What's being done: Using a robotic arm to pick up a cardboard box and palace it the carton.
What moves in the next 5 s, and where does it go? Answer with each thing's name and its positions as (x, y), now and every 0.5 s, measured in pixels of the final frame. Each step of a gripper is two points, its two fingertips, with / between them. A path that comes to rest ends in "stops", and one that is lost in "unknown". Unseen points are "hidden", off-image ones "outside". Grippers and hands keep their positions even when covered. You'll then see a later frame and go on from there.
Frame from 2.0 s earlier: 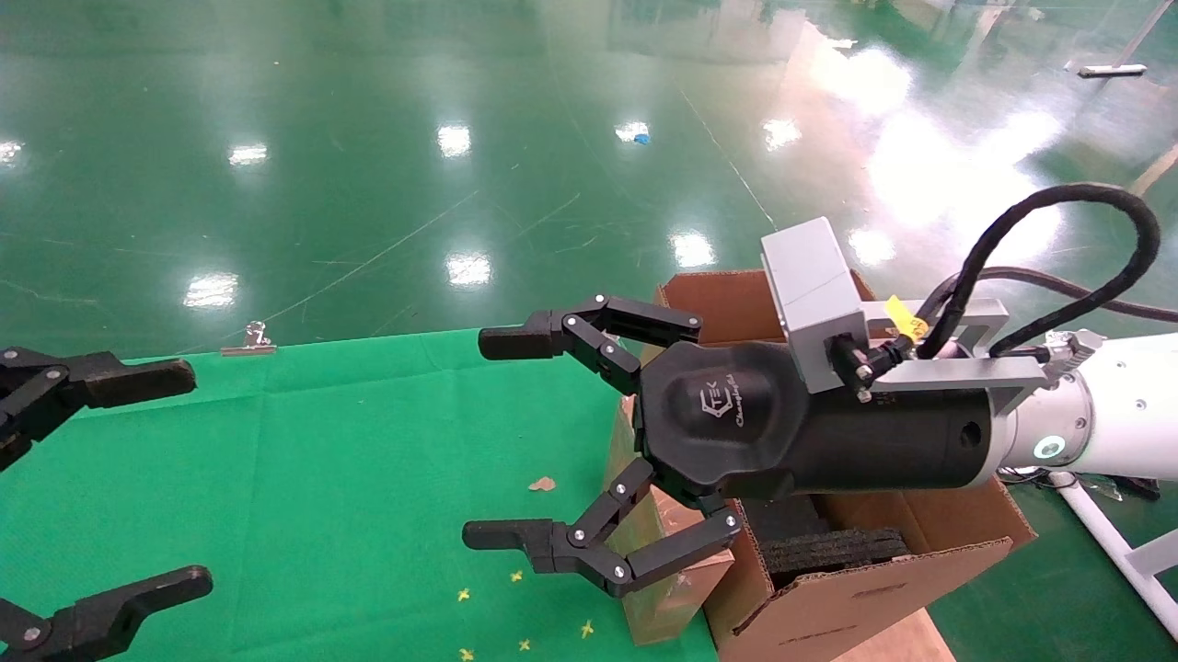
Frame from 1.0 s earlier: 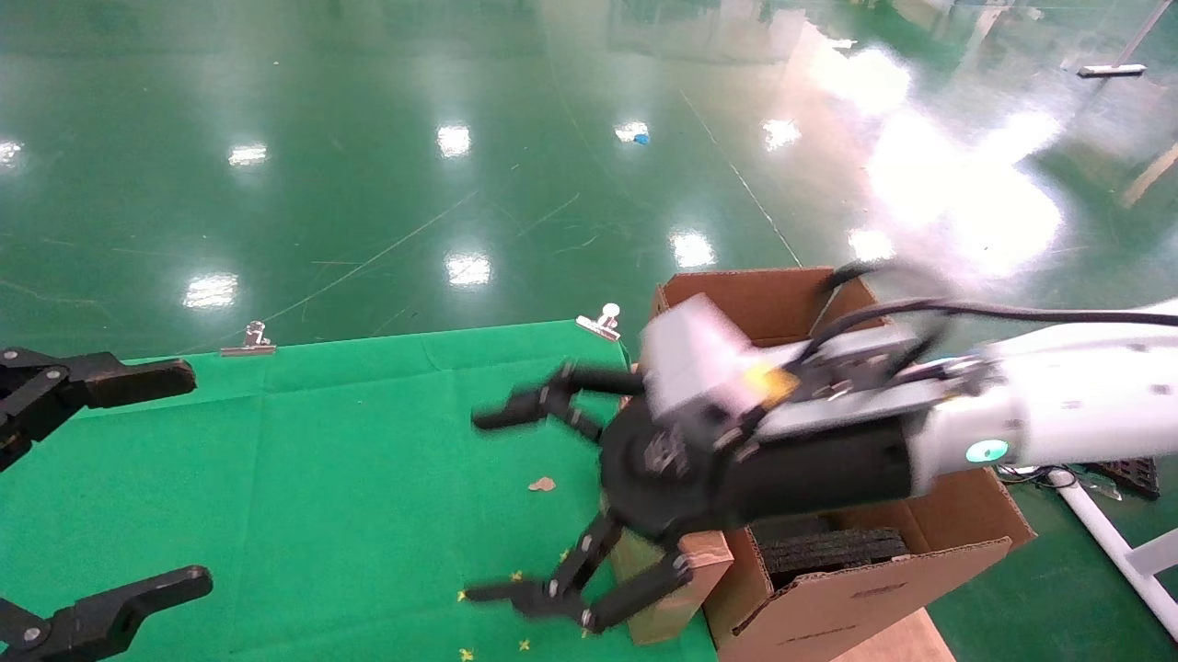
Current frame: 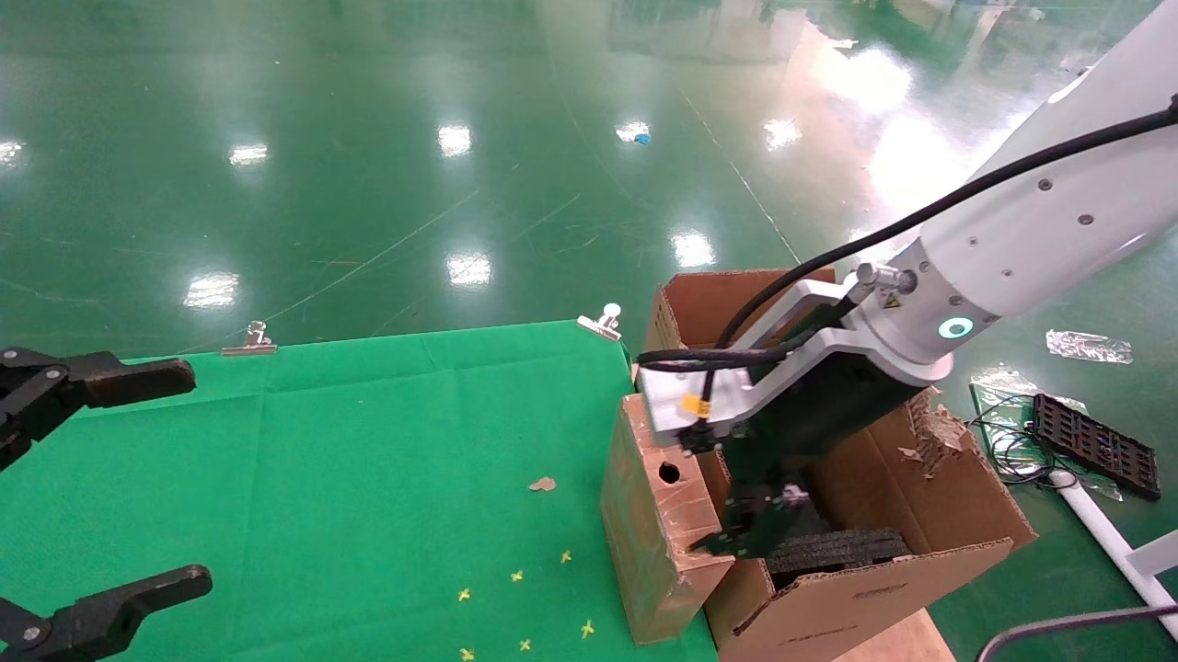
small brown cardboard box: (663, 517) (663, 517) (663, 517) (663, 517) (664, 517) (662, 508) (655, 485) (749, 406) (869, 314) (890, 410) (880, 445)
robot's left gripper: outside/(42, 465) outside/(42, 465) outside/(42, 465) outside/(42, 465) outside/(42, 466) (62, 657)/(55, 472) (90, 608)/(83, 497) (102, 563)/(100, 529) (103, 551)/(102, 540) (102, 560)/(100, 532) (94, 597)/(88, 504)
robot's right gripper: (687, 552)/(660, 461) (737, 538)/(711, 453) (684, 527)/(698, 449) (639, 521)/(686, 473) (644, 539)/(689, 492) (653, 550)/(690, 510) (660, 497)/(678, 478) (725, 270)/(736, 262) (857, 324)/(868, 320) (901, 406)/(913, 404) (884, 455)/(896, 453)

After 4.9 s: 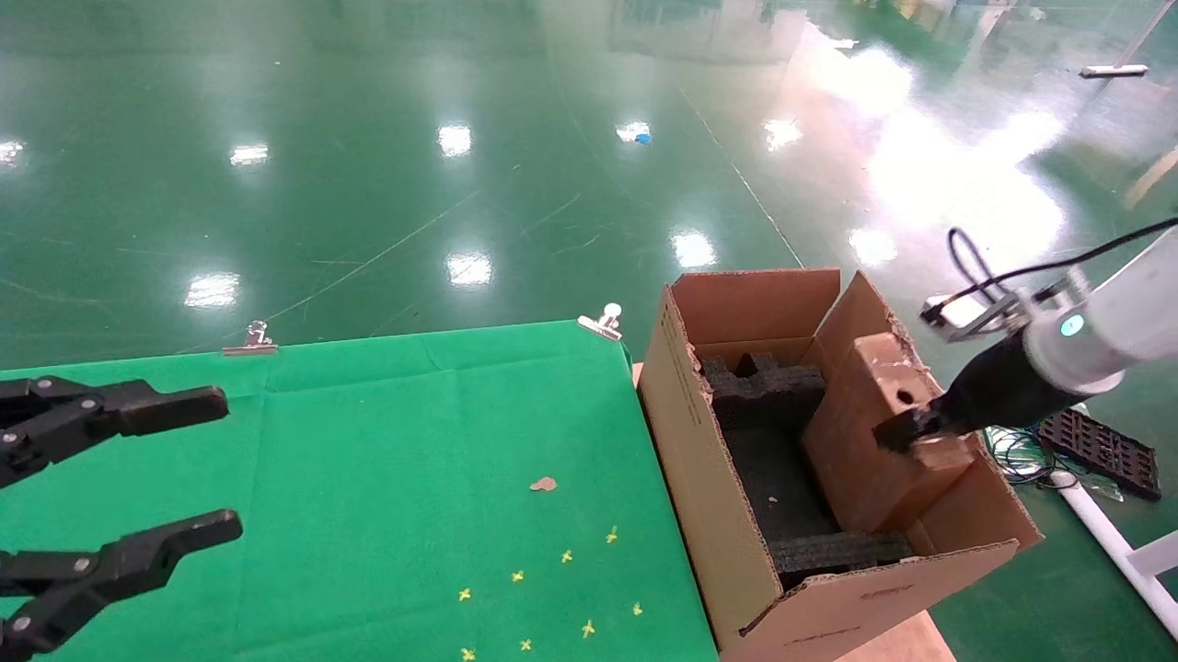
small brown cardboard box: (885, 441) (856, 458) (849, 462) (860, 456) (819, 500) stops
robot's left gripper: (97, 588)/(92, 510) (73, 640)/(65, 480) outside/(45, 467) stops
robot's right gripper: (892, 446)/(904, 444) (852, 484)/(863, 481) (854, 484)/(865, 481) (862, 459)/(885, 453) (845, 327)/(888, 312) (778, 259)/(827, 236) (641, 315)/(679, 282) (547, 366)/(577, 312) (497, 441)/(515, 343) (491, 550)/(495, 393) (491, 546)/(495, 391)

